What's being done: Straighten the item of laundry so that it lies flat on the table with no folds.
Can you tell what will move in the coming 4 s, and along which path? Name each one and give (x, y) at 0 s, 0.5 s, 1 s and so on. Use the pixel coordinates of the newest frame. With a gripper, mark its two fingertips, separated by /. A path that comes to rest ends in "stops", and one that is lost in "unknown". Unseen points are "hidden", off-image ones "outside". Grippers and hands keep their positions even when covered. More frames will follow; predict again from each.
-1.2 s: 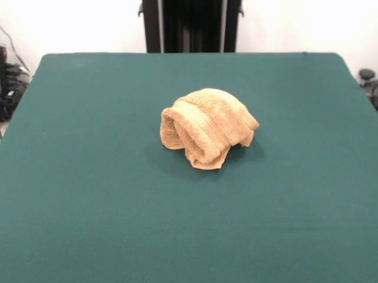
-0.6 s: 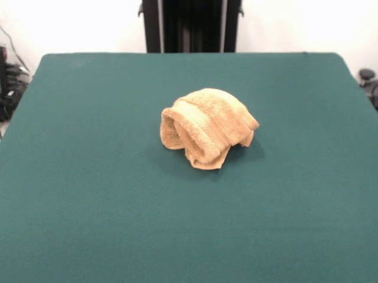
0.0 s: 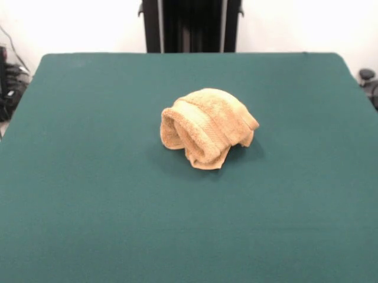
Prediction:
gripper: outside outside outside outside outside outside (191, 15)/(166, 18) (205, 34)/(181, 37) (226, 50)/(204, 54)

